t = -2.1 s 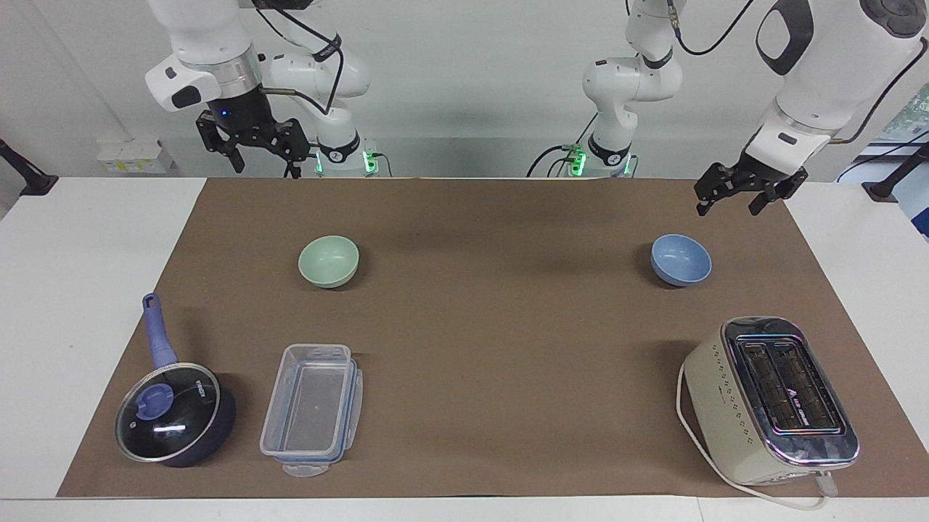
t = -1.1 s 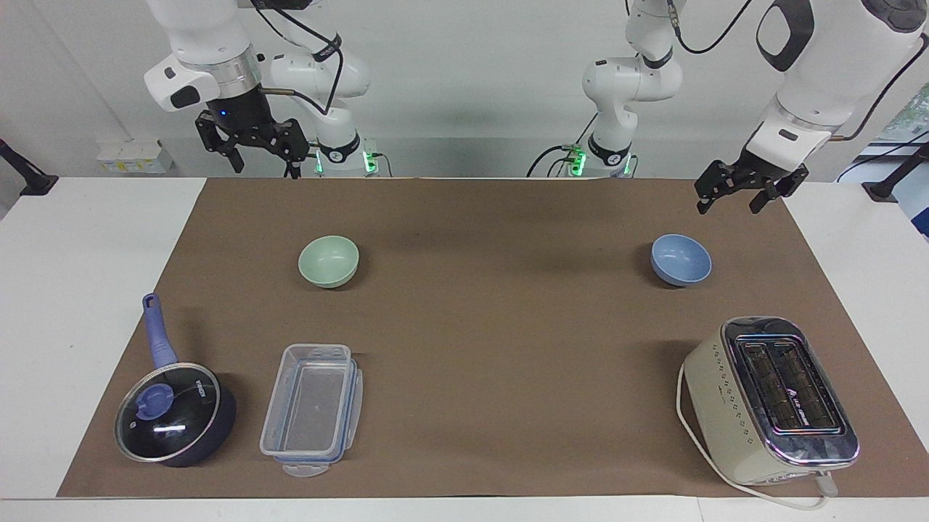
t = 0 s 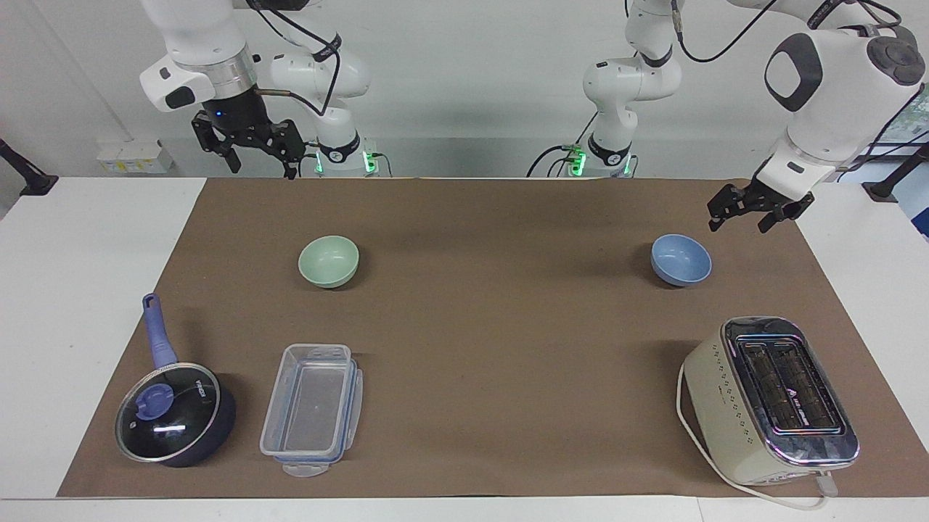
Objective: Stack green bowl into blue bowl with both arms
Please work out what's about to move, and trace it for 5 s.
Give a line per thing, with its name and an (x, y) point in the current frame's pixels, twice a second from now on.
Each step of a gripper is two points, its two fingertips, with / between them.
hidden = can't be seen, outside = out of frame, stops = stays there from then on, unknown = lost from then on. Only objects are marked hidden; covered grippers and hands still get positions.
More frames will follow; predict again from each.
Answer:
blue bowl: (681, 260) (681, 260) (681, 260) (681, 260) (680, 260) (679, 262) (686, 254) (690, 242) (636, 241) (567, 248) (526, 253)
robot's left gripper: (714, 229)/(760, 229) (719, 241)/(763, 242) (707, 252)/(746, 252) (693, 259)/(728, 260) (691, 267)/(712, 268) (699, 267)/(701, 267) (709, 258)/(711, 258) (706, 246)/(708, 246) (657, 249)/(659, 249) (592, 256)/(594, 256) (548, 259)/(550, 259)

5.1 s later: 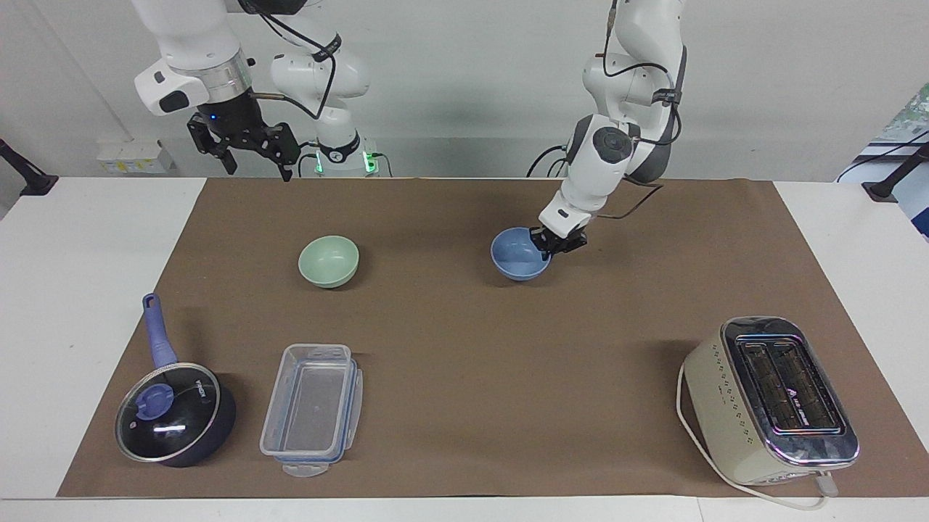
robot's left gripper: (544, 259)/(547, 260) (531, 258)/(533, 259) (520, 261)/(543, 261) (572, 263)/(609, 262) (668, 247)/(710, 246) (703, 223)/(750, 220) (706, 212)/(753, 209) stops
robot's right gripper: (235, 171)/(286, 178) (234, 171)/(285, 178) (233, 171)/(284, 179) (231, 171)/(282, 179) (220, 173)/(271, 181) (219, 192)/(268, 198) (247, 228)/(291, 234) (272, 246)/(311, 251) (279, 258)/(318, 259) (284, 263)/(321, 264) (295, 265)/(313, 265)

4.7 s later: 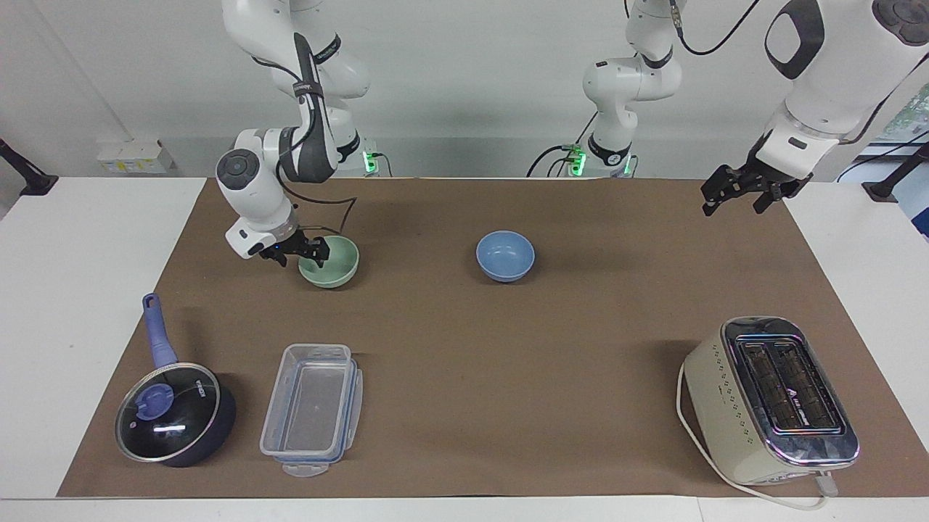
green bowl: (328, 261) (328, 261) (348, 248) (397, 234) (455, 232) (495, 235) (506, 240) (505, 246) stops
robot's right gripper: (285, 263)/(320, 264) (300, 265)/(307, 265) (320, 250)/(322, 249) (369, 237)/(370, 237) (431, 231)/(433, 230) (466, 239)/(468, 239) (476, 242)/(478, 242) (476, 243)/(477, 243) (468, 245)/(487, 244) (444, 236)/(480, 236) (344, 221)/(385, 223)

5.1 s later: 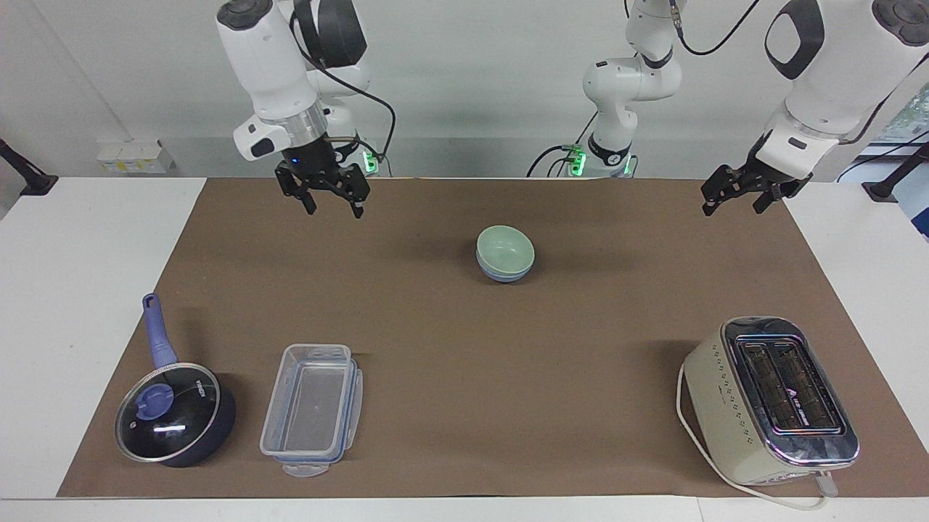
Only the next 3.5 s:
robot's right gripper: (317, 213)/(360, 216) (264, 178)/(312, 185) (241, 180)/(291, 190) (235, 183)/(287, 189) stops

